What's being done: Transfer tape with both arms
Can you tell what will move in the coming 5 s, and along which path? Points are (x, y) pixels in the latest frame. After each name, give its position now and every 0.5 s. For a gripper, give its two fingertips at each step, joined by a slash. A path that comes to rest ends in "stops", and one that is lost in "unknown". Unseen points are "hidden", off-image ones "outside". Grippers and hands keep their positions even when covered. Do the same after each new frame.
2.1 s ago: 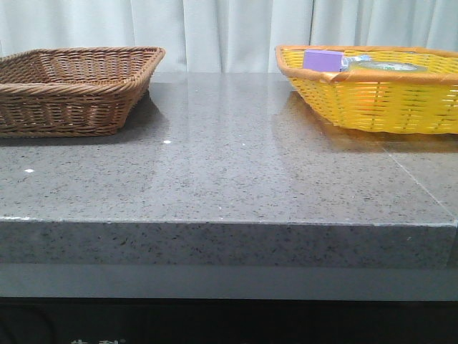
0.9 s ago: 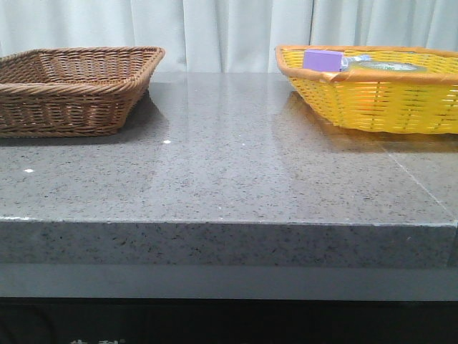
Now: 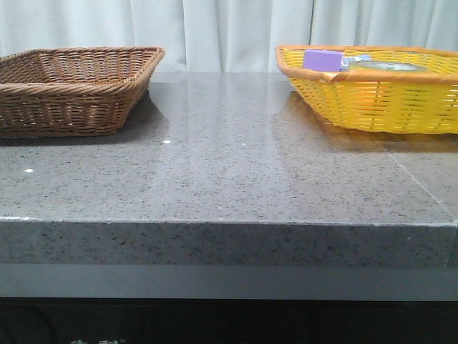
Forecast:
robot's right gripper: outside outside outside outside outside (420, 23)/outside (398, 60)/(436, 64) (400, 74)/(425, 76) (404, 70)/(420, 72) outside outside

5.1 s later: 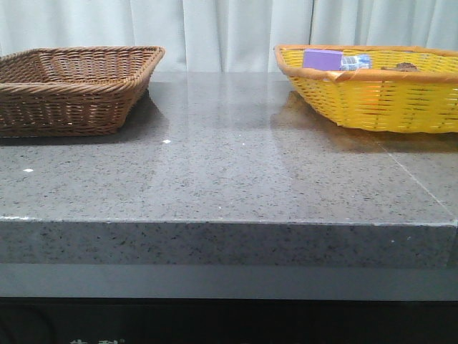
yellow tape roll: hidden (225, 45) (217, 87) (213, 114) stops
robot's left gripper: outside outside outside outside outside outside outside outside outside outside (175, 15)/(199, 24)
robot's right gripper: outside (232, 39)/(246, 38) (219, 75)/(231, 71) (213, 95)/(231, 88) outside outside outside stops

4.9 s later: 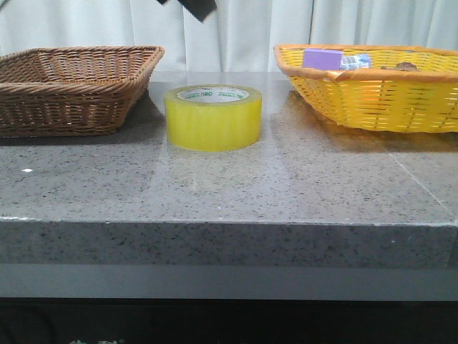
yellow tape roll: (214, 118) (214, 118) (214, 118) (215, 117) (222, 102) (235, 52) hidden (41, 46) (63, 82) stops
robot's left gripper: outside/(189, 7) (189, 46)/(208, 56) (193, 76)/(210, 88) (187, 106)/(202, 118) (203, 93)/(210, 97) (195, 19)/(205, 22) outside outside/(12, 33) (22, 61)/(39, 64) (18, 42)/(50, 44) outside

